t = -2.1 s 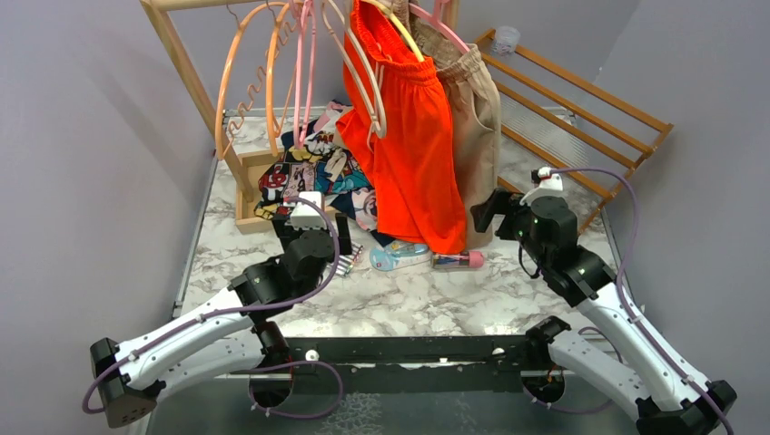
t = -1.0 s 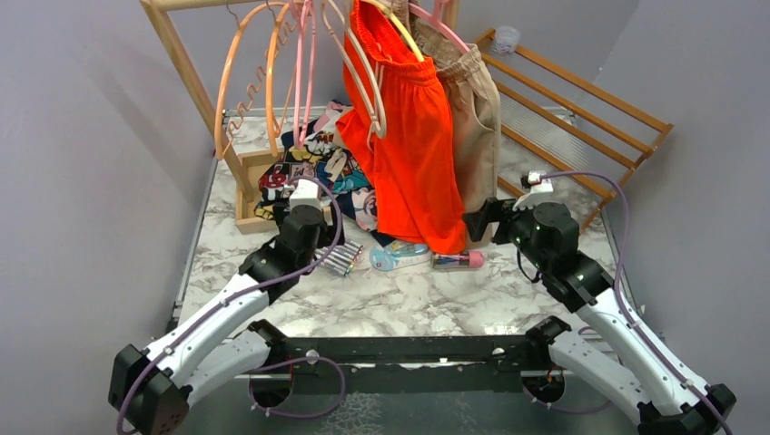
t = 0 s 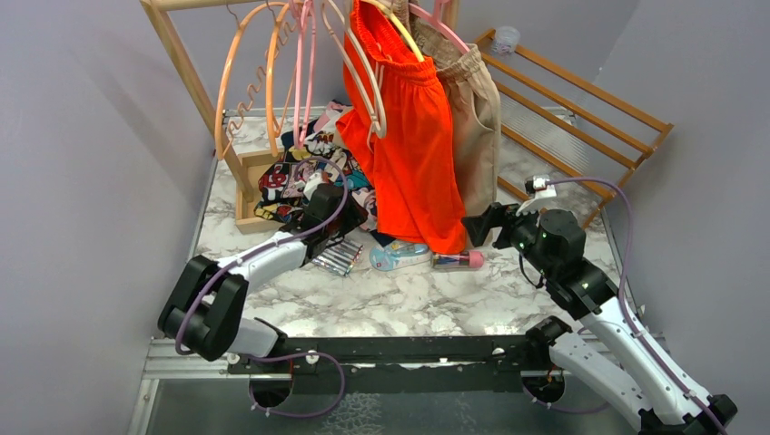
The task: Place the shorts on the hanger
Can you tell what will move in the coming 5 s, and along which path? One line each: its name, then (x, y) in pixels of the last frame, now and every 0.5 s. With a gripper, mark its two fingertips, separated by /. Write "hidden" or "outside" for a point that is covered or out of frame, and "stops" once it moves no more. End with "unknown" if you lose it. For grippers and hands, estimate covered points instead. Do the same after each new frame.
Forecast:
robot's left gripper: (346, 221)/(364, 211) (356, 223)/(361, 221) (333, 212)/(351, 201) (286, 222)/(301, 207) (278, 231)/(288, 220) (284, 223)/(284, 223) (275, 220)/(287, 208) (279, 231)/(294, 216) (286, 222)/(286, 222) (286, 211)/(286, 210) (317, 212)/(317, 212)

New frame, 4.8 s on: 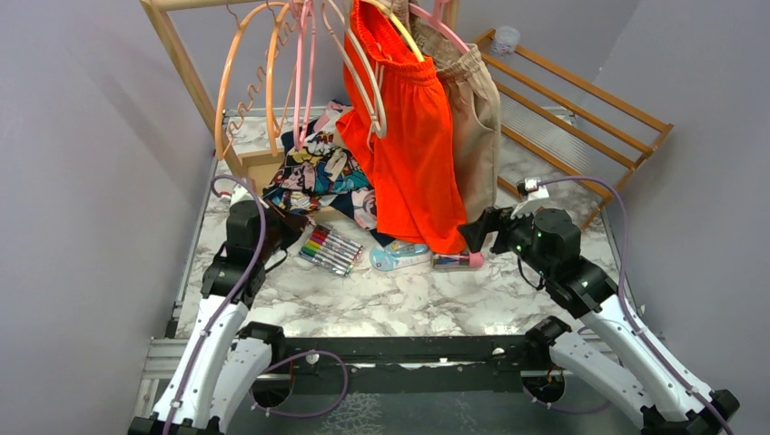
comic print shorts: (316, 177) (330, 178) (338, 183) (342, 179) (346, 175) (360, 183) (416, 242) (472, 300) (451, 309) (421, 308) (420, 308)
robot's left gripper: (304, 217)/(305, 217) (319, 191)/(319, 191) (311, 131)/(311, 131) (324, 90)/(324, 90) (341, 85)/(341, 85) (342, 87)/(342, 88) (313, 97)/(335, 121) (325, 163)/(346, 184) (322, 206)/(347, 216) (303, 228)/(331, 222) (319, 231)/(348, 230)
robot's right gripper: (460, 226)/(491, 220) (458, 225)/(488, 219) (460, 204)/(489, 192) (427, 228)/(438, 201) (380, 254)/(392, 215) (355, 220)/(374, 199) (430, 128)/(430, 128) (436, 175)/(437, 174) (374, 224)/(374, 224) (371, 262)/(391, 235) (430, 300)/(453, 284)

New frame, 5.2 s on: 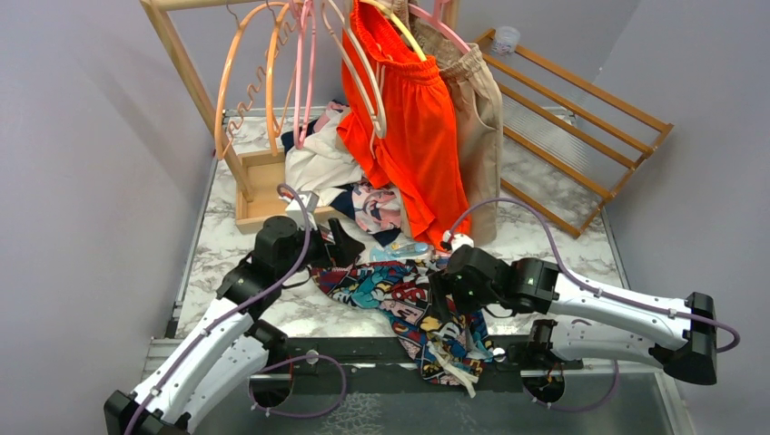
comic print shorts: (420, 309) (417, 307) (413, 304) (412, 302) (411, 301) (411, 302) (408, 297) (401, 287) (392, 287) (392, 287) (392, 268)
robot's left gripper: (334, 242)/(362, 244) (347, 238)/(377, 248) (339, 214)/(369, 233) (338, 228)/(367, 246) (373, 249)/(400, 270) (387, 255)/(415, 282) (383, 261)/(392, 270) (346, 239)/(346, 239) (331, 228)/(332, 229) stops
robot's right gripper: (433, 312)/(459, 300) (445, 321)/(447, 320) (386, 245)/(386, 245) (386, 262)/(407, 248) (435, 287)/(456, 282) (452, 277)/(473, 274) (454, 276)/(474, 274) (440, 294)/(460, 287) (419, 317)/(434, 307) (397, 339)/(417, 324) (392, 338)/(408, 327)

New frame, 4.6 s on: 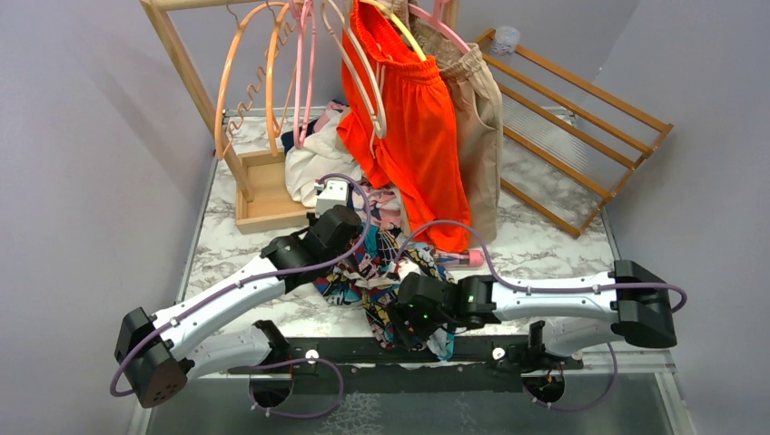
comic print shorts: (392, 287) (392, 264) (392, 242) (399, 209) (383, 263) (379, 275) stops
robot's left gripper: (332, 230)/(333, 230) (333, 230)/(333, 230) (336, 189)/(337, 189) (283, 155)/(283, 155) (357, 207)/(357, 207) (340, 231)/(340, 231) (331, 254)/(332, 254) (327, 254)/(327, 254) (325, 253)/(326, 253) (325, 253)/(326, 253) (341, 256)/(345, 254)
robot's right gripper: (396, 340)/(415, 324) (397, 334)/(408, 327) (434, 196)/(434, 196) (486, 135)/(487, 135) (419, 213)/(420, 213) (432, 216)/(433, 216) (410, 245)/(424, 240) (417, 276)/(439, 268) (432, 307)/(457, 301) (428, 294)/(442, 294) (436, 257)/(437, 257)

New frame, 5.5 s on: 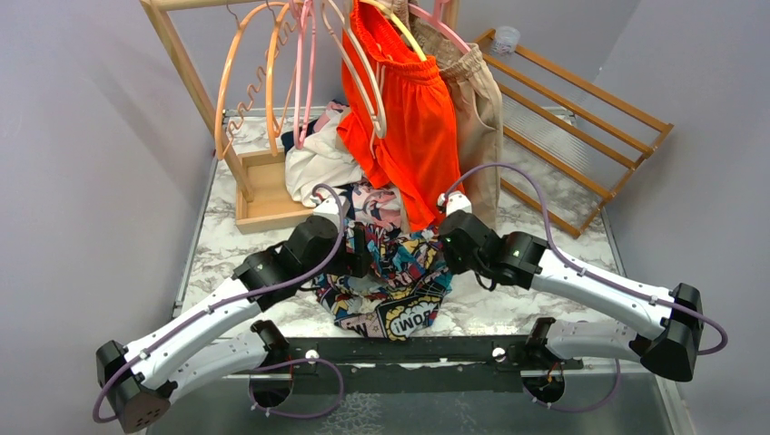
comic print shorts: (383, 279) (386, 279) (390, 279) (388, 275) (388, 276) (389, 279) (384, 268) (384, 245) (389, 249) (388, 265) (387, 275)
robot's left gripper: (340, 251)/(371, 257) (350, 239)/(379, 256) (371, 252)/(390, 280) (372, 266)/(390, 297) (370, 268)/(374, 275) (374, 237)/(375, 237) (355, 219)/(355, 219) (300, 157)/(300, 157) (331, 213)/(331, 213) (340, 248)/(341, 248) (331, 245)/(331, 245)
robot's right gripper: (448, 255)/(449, 255) (455, 247)/(455, 247) (466, 243)/(466, 243) (468, 242)/(469, 242) (468, 244)/(468, 244) (453, 250)/(453, 250) (438, 244)/(438, 244) (438, 172)/(438, 172) (423, 209)/(423, 209) (425, 248)/(425, 248) (416, 257)/(429, 253)

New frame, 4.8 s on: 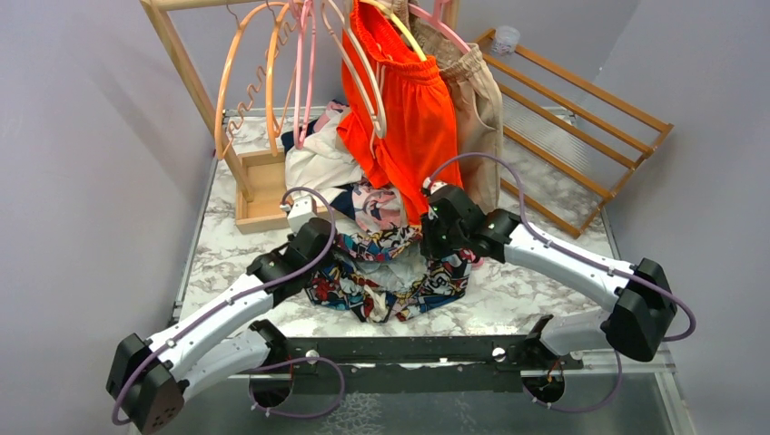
robot's left gripper: (328, 247)/(328, 247) (335, 242)/(335, 242) (332, 247)/(341, 245) (322, 251)/(351, 248) (315, 243)/(345, 244) (313, 236)/(345, 241) (330, 229)/(358, 243) (345, 237)/(368, 260) (345, 239)/(365, 261) (344, 242)/(360, 260) (348, 238)/(348, 238)
robot's right gripper: (423, 251)/(427, 250) (423, 275)/(441, 270) (431, 271)/(433, 271) (436, 257)/(436, 257) (440, 256)/(440, 256) (447, 250)/(447, 250) (457, 242)/(457, 242) stops

